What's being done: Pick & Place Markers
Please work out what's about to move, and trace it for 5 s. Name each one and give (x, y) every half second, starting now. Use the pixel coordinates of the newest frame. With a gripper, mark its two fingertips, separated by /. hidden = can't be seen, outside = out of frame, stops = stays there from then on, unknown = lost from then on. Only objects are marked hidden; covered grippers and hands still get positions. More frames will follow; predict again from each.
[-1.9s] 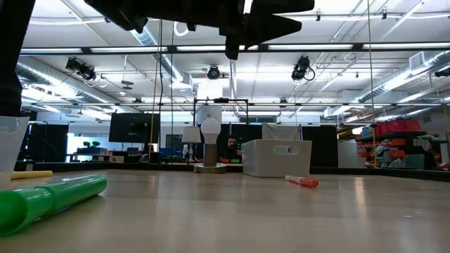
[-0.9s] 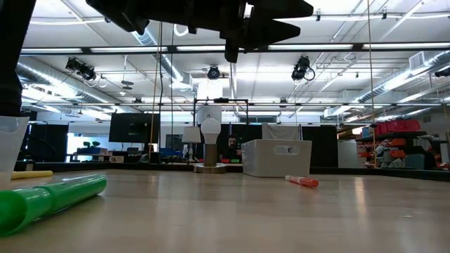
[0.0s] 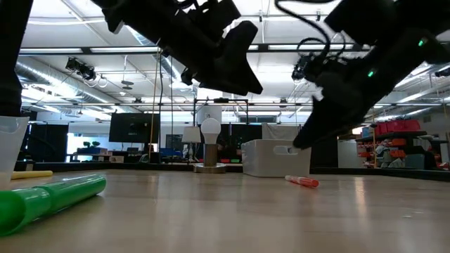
red marker: (302, 181) (323, 181) (310, 148) (298, 116) (288, 90) hidden hidden hidden hidden hidden hidden
robot's left gripper: (248, 93)/(261, 91) (248, 93)/(262, 91) (248, 93)/(262, 91) (249, 92)/(263, 89) (250, 91)/(264, 88) (250, 91)/(264, 88) (250, 90)/(265, 87) (247, 46)/(257, 37) (111, 135)/(137, 112) (64, 186)/(103, 169) (94, 189)/(116, 179)
robot's right gripper: (297, 145)/(302, 147) (308, 196)/(313, 192) (317, 201)/(317, 200) (309, 119)/(309, 120) (265, 97)/(266, 98) (267, 154)/(269, 155) (264, 139)/(269, 141) (287, 93)/(289, 97) (308, 101)/(309, 106) stops

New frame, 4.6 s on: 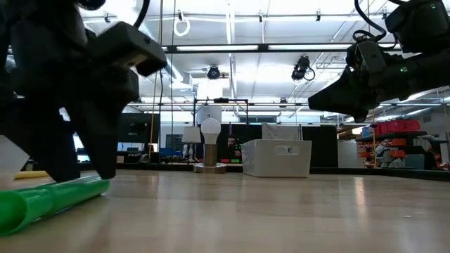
green marker: (51, 200) (48, 198) (45, 195) (53, 197) (98, 203) (173, 209) (249, 212) (308, 208) (367, 204) (380, 200) (342, 173)
yellow highlighter: (21, 175) (21, 175) (21, 175) hidden hidden hidden hidden hidden hidden (59, 177) (59, 177)
translucent white plastic bin: (12, 152) (17, 151) (22, 150) (26, 149) (30, 148) (34, 149) (37, 152) stops
robot's left gripper: (74, 190)/(107, 175) (95, 188)/(116, 179) (77, 194)/(105, 184) (87, 179)/(120, 166) (97, 174)/(125, 164) (128, 186)/(156, 174) (140, 109)/(162, 97) (207, 86)/(225, 77) (213, 123)/(229, 120) (219, 119)/(235, 115) (218, 116)/(234, 113)
robot's right gripper: (308, 102)/(309, 106) (309, 103)/(309, 107) (309, 103)/(309, 107) (309, 103)/(309, 107) (309, 103)/(309, 107) (309, 103)/(309, 107) (309, 103)/(309, 107) (317, 92)/(300, 104) (391, 180)/(326, 171) (390, 204)/(341, 195) (353, 204)/(340, 202)

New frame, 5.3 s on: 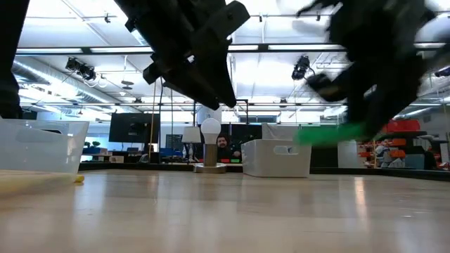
robot's left gripper: (219, 108)/(234, 105) (224, 98)/(241, 93) (228, 95)/(245, 90) (228, 95)/(245, 89) (228, 95)/(245, 89) (228, 95)/(245, 89) (229, 95)/(246, 88) (221, 99)/(235, 93) (98, 87)/(98, 89) (63, 137)/(59, 141) (53, 159)/(43, 162)
robot's right gripper: (359, 143)/(350, 143) outside outside outside outside outside outside outside/(406, 3) (362, 14)/(358, 19) stops

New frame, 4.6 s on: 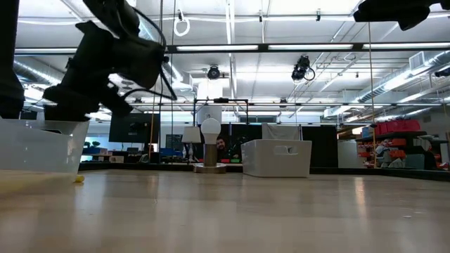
yellow highlighter: (59, 177) (60, 177) (62, 177) (63, 176) (64, 176) (64, 176) (64, 176) (64, 176) (64, 176) (66, 175) (69, 175)
translucent white plastic bin: (37, 155) (34, 153) (32, 150) (30, 148) (30, 151) (31, 153) (31, 153) (31, 153) (30, 148) (27, 118) (30, 135)
robot's left gripper: (56, 148)/(51, 152) (55, 160)/(43, 163) (71, 164)/(56, 169) (68, 173)/(55, 177) (64, 173)/(56, 176) (72, 142)/(64, 144) (43, 145)/(40, 146) (58, 165)/(55, 166) (56, 175)/(51, 178) (57, 176)/(55, 177) (72, 150)/(71, 152)
robot's right gripper: (360, 12)/(356, 18) (360, 12)/(356, 18) (360, 17)/(356, 23) (358, 19)/(353, 24) (353, 19)/(349, 24) (347, 21)/(344, 26) (350, 19)/(346, 25) (350, 19)/(346, 25) (350, 18)/(346, 24) (349, 19)/(345, 24) (343, 23)/(340, 28)

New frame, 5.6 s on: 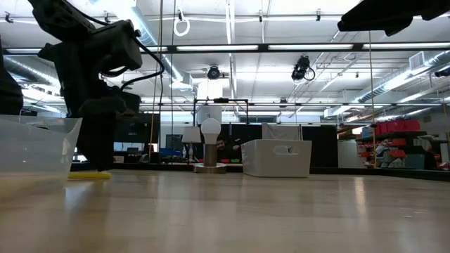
yellow highlighter: (72, 175) (69, 175) (92, 163) (134, 103) (226, 128) (295, 203) (295, 203) (290, 203) (278, 201) (335, 83) hidden
translucent white plastic bin: (33, 155) (28, 153) (25, 153) stops
robot's left gripper: (102, 171)/(110, 169) (104, 179)/(105, 181) (110, 181)/(110, 181) (182, 106)/(183, 106) outside (153, 6)/(154, 4) (193, 41)/(194, 40) (222, 12)/(228, 6) (237, 17)/(247, 5) outside outside
robot's right gripper: (343, 23)/(340, 28) (343, 23)/(340, 28) (343, 23)/(340, 28) (343, 22)/(339, 27) (343, 22)/(339, 27) (361, 24)/(346, 35) (308, 79)/(277, 99) (341, 213)/(303, 203) (330, 232)/(328, 230) (321, 120)/(320, 120) outside

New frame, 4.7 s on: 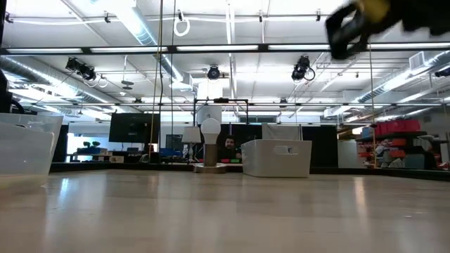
yellow highlighter: (375, 7) hidden hidden hidden hidden hidden hidden hidden hidden (193, 1) (138, 124)
robot's left gripper: outside outside outside outside outside outside outside outside outside (158, 33)/(154, 22) outside

